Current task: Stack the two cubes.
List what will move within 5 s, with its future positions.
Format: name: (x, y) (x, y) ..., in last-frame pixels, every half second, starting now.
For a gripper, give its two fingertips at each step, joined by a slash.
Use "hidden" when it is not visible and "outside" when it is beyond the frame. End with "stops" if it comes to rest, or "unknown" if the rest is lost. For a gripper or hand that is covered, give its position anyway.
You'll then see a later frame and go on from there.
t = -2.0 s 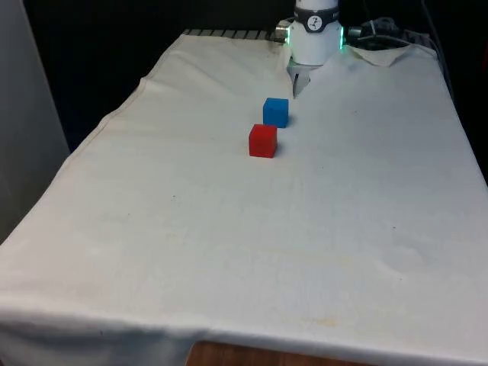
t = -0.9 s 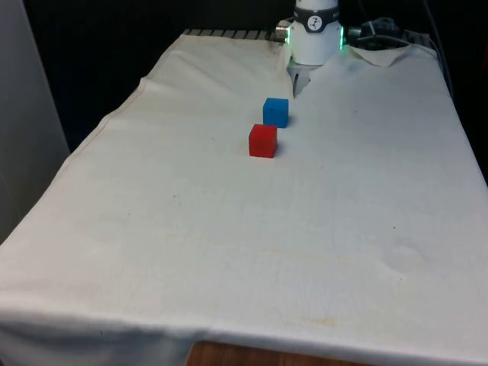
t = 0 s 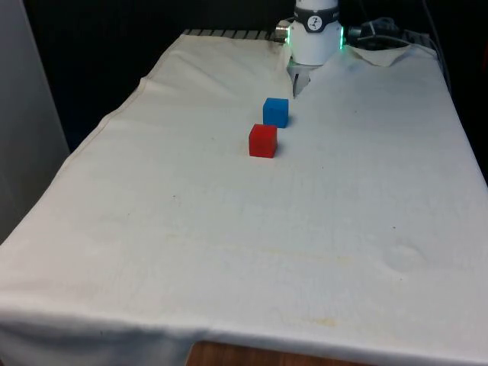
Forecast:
robot gripper: outside outside outside (269, 36)/(316, 38) (266, 53)/(311, 56) (262, 72)/(305, 75) (261, 86)/(302, 91) (259, 96)/(299, 100) (254, 101)/(294, 106) (254, 109)/(290, 114) (258, 114)/(284, 117)

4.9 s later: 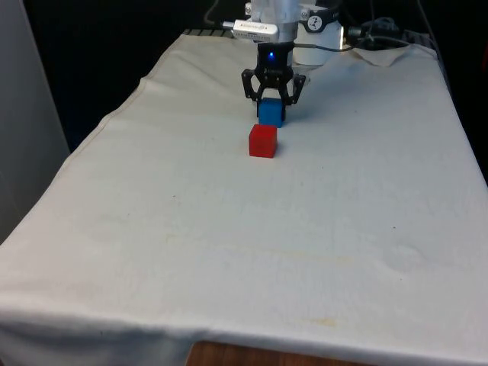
blue cube: (271, 112) (271, 104) (271, 91) (271, 72) (269, 57) (268, 58) (266, 63) (264, 69) (263, 88) (262, 103) (260, 113)
robot gripper: (258, 115)/(284, 119) (258, 108)/(284, 111) (258, 95)/(286, 98) (257, 77)/(285, 79) (256, 62)/(285, 63) (254, 63)/(284, 65) (251, 68)/(282, 70) (249, 74)/(280, 77) (247, 92)/(279, 95) (247, 108)/(278, 111) (246, 117)/(276, 121)

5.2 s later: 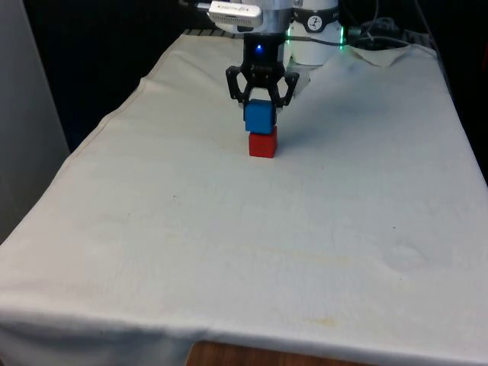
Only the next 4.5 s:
robot gripper: (245, 120)/(274, 124) (244, 121)/(273, 126) (242, 122)/(272, 126) (240, 122)/(270, 127) (240, 122)/(269, 127) (241, 122)/(270, 127) (241, 123)/(273, 127) (237, 118)/(278, 124) (234, 111)/(280, 118) (234, 96)/(281, 101)

